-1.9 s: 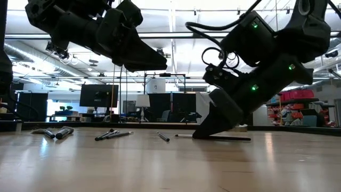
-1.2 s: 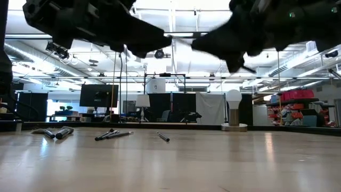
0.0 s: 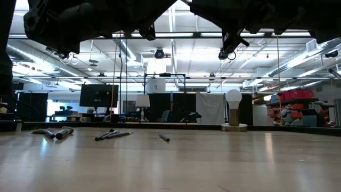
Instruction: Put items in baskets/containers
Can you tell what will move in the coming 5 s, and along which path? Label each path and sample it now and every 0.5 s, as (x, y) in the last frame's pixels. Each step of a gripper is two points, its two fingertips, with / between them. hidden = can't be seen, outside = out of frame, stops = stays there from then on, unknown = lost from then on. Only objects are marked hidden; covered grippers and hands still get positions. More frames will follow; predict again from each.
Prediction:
slim black makeup brush: (212, 21) (207, 59) (204, 74) (204, 74) (219, 50) hidden hidden hidden hidden hidden hidden
robot's left gripper: outside (183, 33)/(183, 32) (184, 46)/(184, 45) (184, 45)/(184, 44) (185, 46)/(184, 39) (184, 52)/(182, 44) (184, 52)/(182, 44) (184, 52)/(182, 44) (184, 53)/(182, 45) (167, 69)/(164, 63) (131, 91)/(130, 87)
robot's right gripper: (192, 7)/(192, 8) (203, 42)/(202, 53) (179, 50)/(182, 55) (182, 55)/(182, 56) (198, 32)/(199, 32) outside outside outside outside (234, 25)/(239, 34) (170, 72)/(181, 79)

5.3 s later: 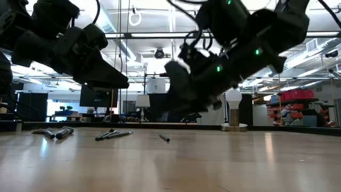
thin black liner brush: (164, 137) (166, 137) (172, 136) hidden hidden hidden (195, 52) (191, 69) (202, 81) hidden hidden
robot's left gripper: (129, 86)/(128, 81) (131, 83)/(130, 78) (131, 82)/(129, 77) (134, 52)/(129, 45) outside outside (188, 34)/(188, 33) (188, 41)/(187, 38) (188, 29)/(188, 28) (179, 38)/(177, 32) (179, 44)/(177, 38)
robot's right gripper: (156, 110)/(169, 113) (161, 143)/(169, 141) (172, 148)/(172, 148) (184, 53)/(184, 53) outside outside (184, 41)/(188, 50) (182, 51)/(182, 52) (187, 63)/(187, 63) (279, 19)/(279, 19) outside

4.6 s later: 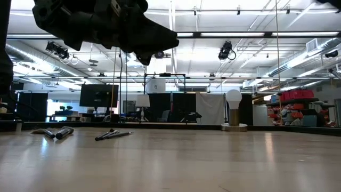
thick black powder brush: (64, 133) (64, 133) (64, 133) (64, 133) (64, 133) (64, 133) (64, 133) (63, 131) (79, 123) (127, 60) (159, 16)
brown-bristled blush brush: (45, 133) (45, 133) (45, 133) (45, 133) (45, 133) (45, 133) (45, 133) (43, 133) (34, 133) (31, 133) (31, 133)
robot's left gripper: (178, 43)/(176, 37) (178, 44)/(176, 38) (178, 44)/(176, 38) (178, 44)/(176, 38) (131, 73)/(129, 68) (29, 107)/(32, 106) (53, 112)/(68, 106) (62, 134)/(73, 133) (71, 133)/(74, 132) (144, 52)/(145, 49) (172, 6)/(171, 2)
robot's right gripper: outside outside outside outside outside/(285, 5) (225, 36)/(227, 42) (227, 47)/(229, 54) (227, 47)/(229, 54) (227, 47)/(229, 54) (195, 48)/(196, 58) (151, 17)/(156, 31)

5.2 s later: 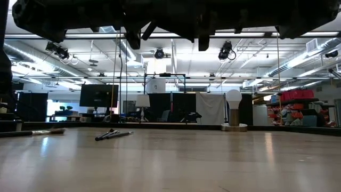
thick black powder brush: (161, 13) (234, 23) (307, 32) (339, 47) hidden hidden hidden hidden hidden hidden hidden
brown-bristled blush brush: (31, 133) (31, 133) (31, 133) (31, 133) (31, 133) (31, 133) (31, 133) (31, 133) (31, 133) (58, 112) (110, 40)
robot's left gripper: (172, 6)/(172, 2) (173, 20)/outside (170, 40)/(168, 22) (170, 40)/(168, 22) (162, 49)/(160, 32) (126, 59)/(124, 44) (91, 77)/(89, 65) (34, 112)/(41, 108) (24, 138)/(27, 139) (42, 131)/(42, 131) (138, 17)/(138, 16)
robot's right gripper: (150, 10)/(154, 21) (199, 23)/(200, 26) (327, 42)/(327, 45) outside outside outside outside/(194, 6) (174, 10)/(178, 28) (174, 10)/(177, 28) (184, 34)/(187, 48) (166, 40)/(172, 55)

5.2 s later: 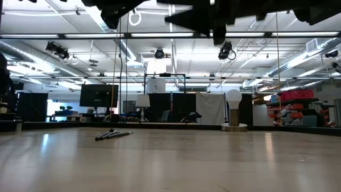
black spoolie brush: (108, 135) (108, 135) (108, 135) (108, 135) (108, 135) (108, 135) (108, 135) (108, 135) (108, 135) (101, 135) (94, 134)
small black eyeshadow brush: (104, 135) (104, 135) (104, 135) (104, 135) (104, 135) (104, 135) (104, 135) (104, 135) (104, 135) (95, 135) (75, 134)
robot's left gripper: outside outside (149, 23)/(146, 10) (147, 30)/(145, 18) (150, 33)/(149, 22) (150, 33)/(149, 21) (150, 33)/(148, 21) (148, 41)/(148, 30) (112, 99)/(120, 99) (112, 123)/(121, 120) (113, 133)/(116, 132)
robot's right gripper: (159, 3)/(166, 21) outside outside outside outside outside outside outside outside/(210, 5) (193, 26)/(195, 39) (194, 25)/(196, 37)

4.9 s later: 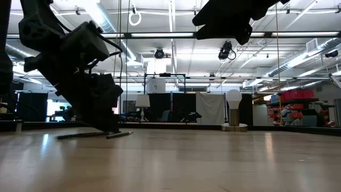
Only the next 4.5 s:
black spoolie brush: (95, 134) (97, 133) (110, 135) (111, 135) (110, 134) (108, 134) (133, 73) (150, 32) (155, 24) (183, 26)
small black eyeshadow brush: (85, 135) (43, 130) (32, 129) stops
black brush with silver ferrule: (120, 135) (121, 135) (129, 135) (137, 137) (140, 137) stops
robot's left gripper: (112, 133)/(117, 133) (121, 129)/(122, 129) (128, 120)/(128, 120) (117, 134)/(124, 132) (113, 142)/(113, 142) (118, 135)/(118, 135) (158, 76)/(158, 75) (170, 15)/(170, 13) (171, 14)/(170, 13) (172, 30)/(170, 20)
robot's right gripper: (194, 25)/(196, 37) (195, 27)/(197, 39) (196, 29)/(198, 40) (196, 29)/(198, 40) (196, 29)/(198, 40) (204, 42)/(205, 51) (219, 79)/(220, 87) (178, 27)/(180, 39) (174, 3)/(176, 14) (184, 7)/(184, 8)

